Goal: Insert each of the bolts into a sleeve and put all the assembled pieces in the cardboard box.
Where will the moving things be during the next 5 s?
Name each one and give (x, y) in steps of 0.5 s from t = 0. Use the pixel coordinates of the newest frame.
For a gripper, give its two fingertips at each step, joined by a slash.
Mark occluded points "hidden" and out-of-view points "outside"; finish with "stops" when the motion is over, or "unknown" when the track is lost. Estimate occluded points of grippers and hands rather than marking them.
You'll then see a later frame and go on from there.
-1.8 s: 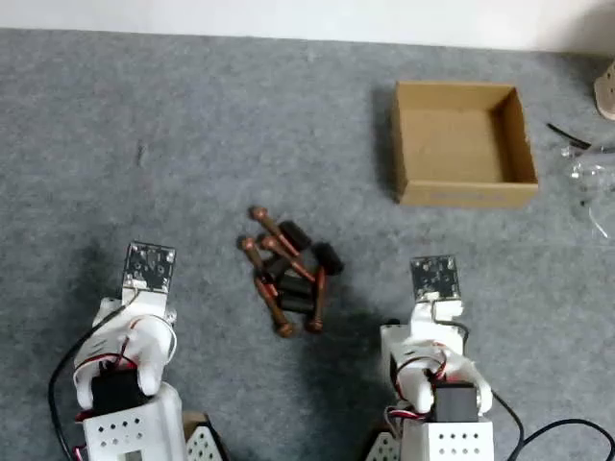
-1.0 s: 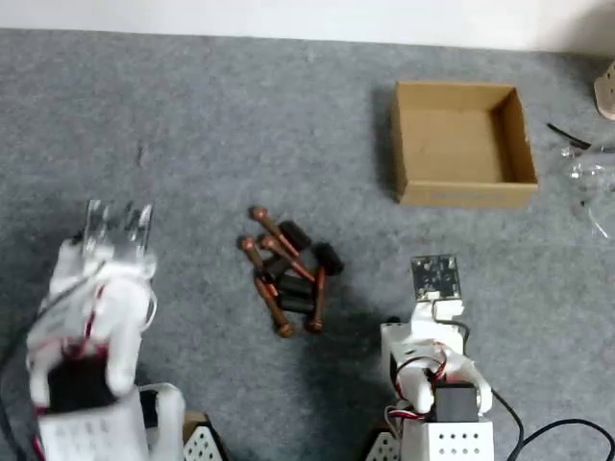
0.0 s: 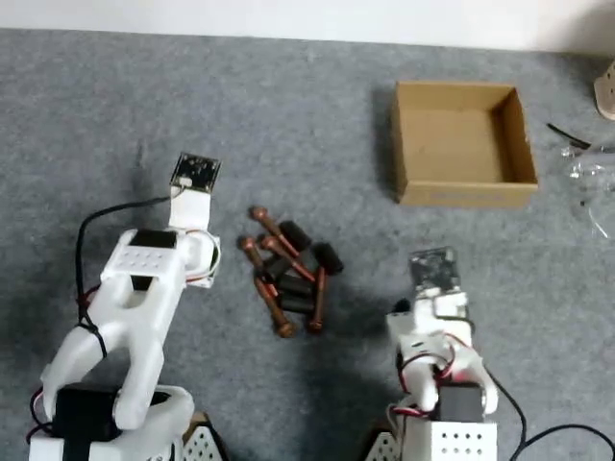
black sleeve: (328, 258) hidden hidden hidden hidden hidden hidden hidden hidden (354, 286) (358, 285)
left gripper: (184, 258)/(200, 260) (179, 257)/(196, 255) (175, 256)/(192, 249) (173, 256)/(189, 246) (174, 257)/(190, 248) (175, 258)/(190, 249) (175, 258)/(190, 249) (175, 257)/(190, 247) (174, 256)/(190, 246) (191, 246)/(209, 238) (228, 232)/(251, 229)
right gripper: (399, 303)/(408, 302) (367, 290)/(382, 283) (334, 277)/(355, 265) (315, 269)/(339, 254) (316, 267)/(338, 253) (316, 264)/(337, 252) (325, 261)/(344, 252) (332, 269)/(351, 262) (339, 279)/(357, 273) (345, 284)/(364, 279) (349, 282)/(368, 279)

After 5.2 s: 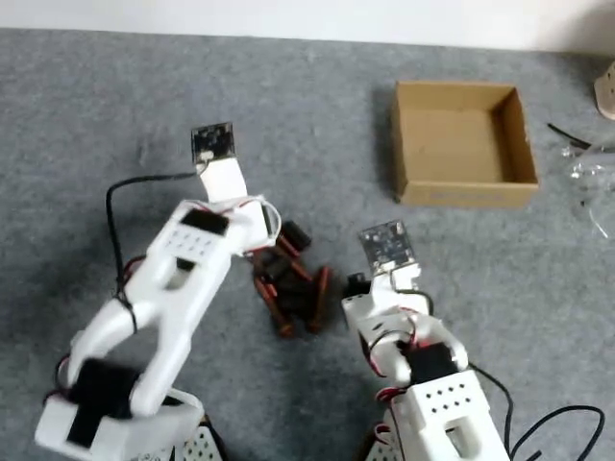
black sleeve: (358, 284) (358, 284) (358, 284) (358, 284) (358, 284) (358, 284) (358, 284) (358, 284) (358, 284) (339, 276) (320, 276)
copper bolt: (274, 230) (274, 230) (274, 230) (274, 230) (273, 230) (269, 233) (259, 239) (249, 236) (240, 234) (236, 231) (248, 231)
copper bolt: (258, 265) (258, 265) (258, 265) (258, 265) (255, 266) (247, 269) (238, 273) (238, 273) (238, 273) (238, 273) hidden
copper bolt: (287, 258) (287, 258) (287, 258) (287, 258) (284, 261) (278, 268) (275, 272) stops
left gripper: (234, 242)/(260, 235) (245, 230)/(271, 223) (258, 234)/(286, 225) (258, 236)/(284, 224) (261, 235)/(280, 225) (261, 231)/(273, 226) (252, 234)/(264, 229) (241, 230)/(254, 225) (230, 226)/(243, 222) (223, 220)/(237, 215) (234, 219)/(250, 214)
right gripper: (349, 281)/(368, 279) (349, 281)/(368, 279) (349, 281)/(368, 279) (349, 281)/(368, 279) (349, 281)/(368, 279) (349, 281)/(368, 279) (349, 281)/(368, 279) (349, 281)/(368, 279) (349, 281)/(368, 279) (327, 276)/(348, 270) (308, 277)/(329, 268)

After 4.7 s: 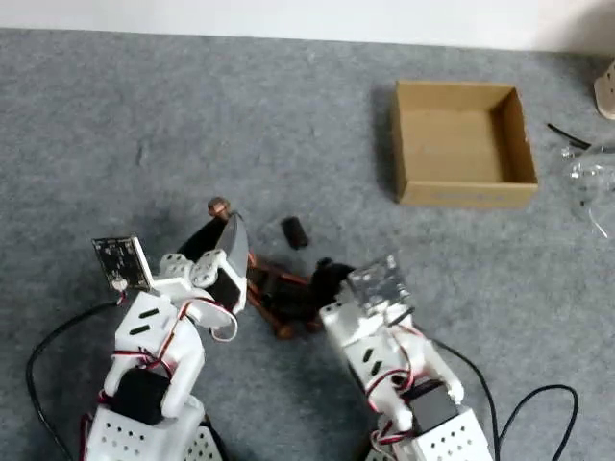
black sleeve: (329, 272) (314, 278) (305, 283) (302, 285) (308, 282) stops
copper bolt: (234, 230) (257, 232) (274, 238) (282, 241) (288, 246) (287, 245) (284, 239) (285, 239) (285, 239) (285, 239) (278, 239)
left gripper: (220, 218)/(235, 212) (243, 220)/(259, 215) (260, 225)/(277, 222) (268, 229)/(286, 226) (274, 234)/(291, 231) (274, 233)/(290, 229) (270, 227)/(287, 224) (271, 227)/(287, 224) (271, 226)/(288, 223) (272, 226)/(288, 223) (265, 225)/(281, 222)
right gripper: (316, 273)/(337, 265) (303, 280)/(324, 270) (293, 286)/(314, 275) (289, 288)/(310, 277) (296, 285)/(317, 273) stops

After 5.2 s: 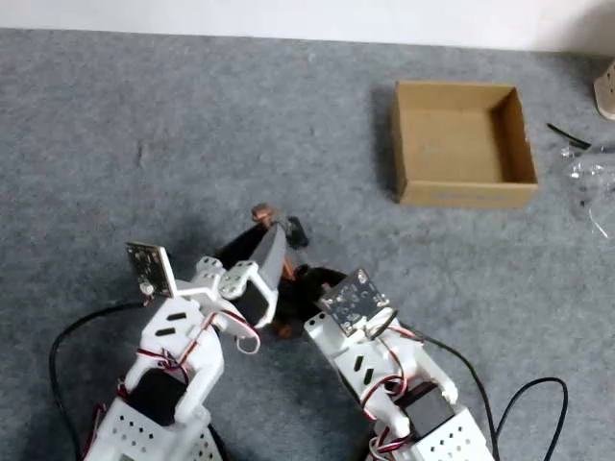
black sleeve: (307, 279) (307, 279) (299, 286) (295, 273) (295, 269) (300, 267) (300, 267) (298, 271) (301, 269) (306, 269) (309, 267)
copper bolt: (275, 238) (269, 236) (245, 219) (256, 221) (260, 219) (258, 223) (265, 225) (275, 234) (290, 251) (304, 262) (311, 266)
left gripper: (261, 225)/(278, 222) (255, 222)/(271, 217) (231, 208)/(246, 203) (241, 210)/(257, 204) (244, 209)/(261, 202) (241, 213)/(258, 206) (248, 215)/(266, 208) (259, 225)/(277, 220) (275, 240)/(294, 235) (279, 242)/(309, 241) (257, 230)/(295, 226)
right gripper: (295, 282)/(316, 269) (295, 282)/(316, 269) (285, 289)/(304, 273) (282, 274)/(302, 258) (282, 270)/(302, 255) (286, 268)/(307, 253) (286, 268)/(307, 253) (284, 272)/(305, 256) (289, 270)/(309, 254) (293, 267)/(314, 252) (295, 265)/(316, 250)

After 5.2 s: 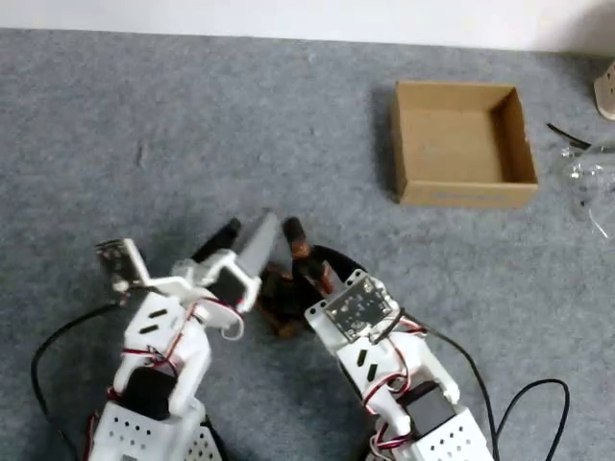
black sleeve: (309, 266) (348, 247) (354, 263) (365, 268) (377, 273) (382, 272) (389, 263) hidden hidden hidden (424, 158)
copper bolt: (311, 266) (349, 247) (356, 263) (367, 268) (377, 273) (382, 272) (390, 262) hidden hidden hidden (425, 161)
left gripper: (236, 221)/(271, 211) (213, 212)/(253, 206) (210, 232)/(219, 231) (198, 236)/(205, 236) (190, 236)/(196, 237) stops
right gripper: (295, 264)/(315, 249) (335, 242)/(357, 233) (343, 259)/(364, 253) (355, 264)/(376, 259) (367, 269)/(388, 266) (371, 269)/(392, 266) (377, 259)/(400, 256) (398, 213)/(419, 211) (422, 158)/(441, 157) (427, 141)/(447, 141) (421, 151)/(442, 152)

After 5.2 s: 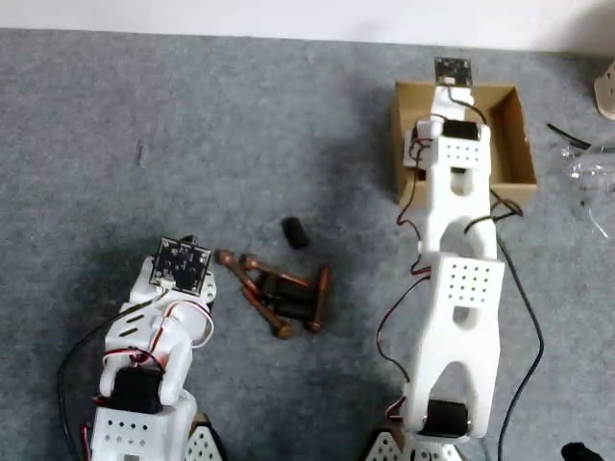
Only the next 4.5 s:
right gripper: (418, 155)/(440, 156) (416, 130)/(443, 130) (381, 112)/(407, 109) (342, 119)/(368, 113) (338, 128)/(364, 121) (300, 213)/(322, 197) (281, 278)/(301, 259) (280, 298)/(299, 277) (284, 307)/(300, 284) (284, 308)/(298, 287)

